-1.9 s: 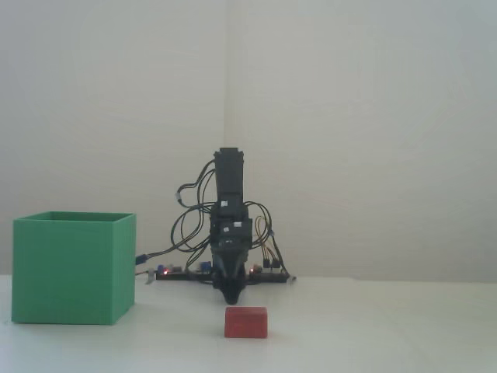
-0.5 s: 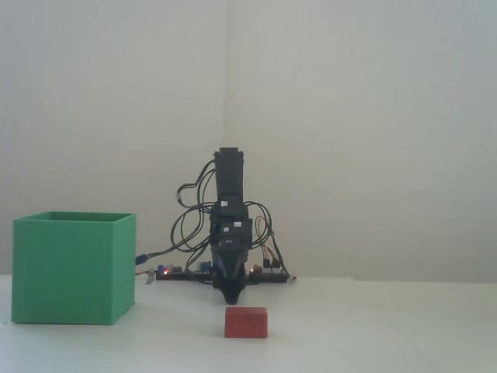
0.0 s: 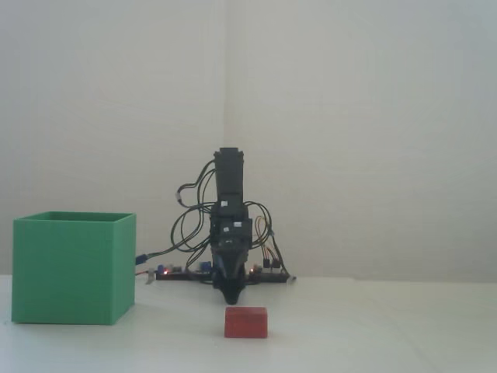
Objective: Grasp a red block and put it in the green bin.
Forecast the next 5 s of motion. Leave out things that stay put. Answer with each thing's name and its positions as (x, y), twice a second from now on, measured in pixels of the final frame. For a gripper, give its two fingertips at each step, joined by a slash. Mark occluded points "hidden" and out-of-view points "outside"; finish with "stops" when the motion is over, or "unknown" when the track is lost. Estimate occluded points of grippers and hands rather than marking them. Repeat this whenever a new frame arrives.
black robot gripper: (231, 301)/(231, 299) (231, 301)/(231, 299) (233, 209)/(233, 229) (238, 166)/(236, 198) (238, 214)/(235, 230) (232, 253)/(232, 256) (254, 274)/(250, 274) (261, 289)/(255, 286) (248, 296)/(245, 292) (238, 304)/(238, 300) (235, 321)/(235, 314)

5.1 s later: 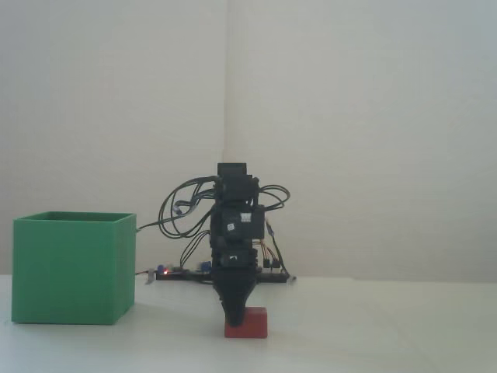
red block: (246, 322) (244, 321) (222, 223) (170, 155) (126, 168) (95, 182) (71, 185) (64, 184) hidden hidden hidden
black robot gripper: (235, 325)/(235, 317) (239, 332)/(238, 323) (216, 227)/(221, 228) (161, 151)/(175, 161) (113, 164)/(135, 172) (80, 176)/(105, 183) (55, 177)/(82, 186) (46, 174)/(72, 187) (50, 163)/(69, 187) (106, 174)/(119, 197) (205, 273)/(208, 274)

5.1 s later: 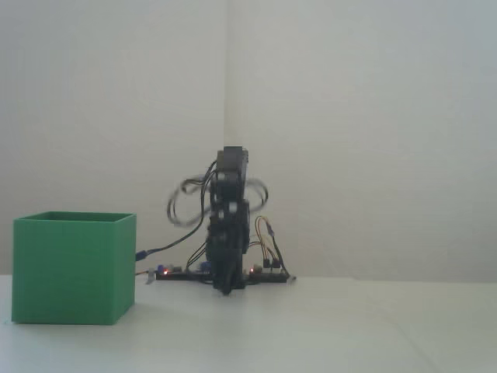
black robot gripper: (225, 293)/(226, 290) (223, 298)/(224, 295) (221, 302)/(222, 299) stops

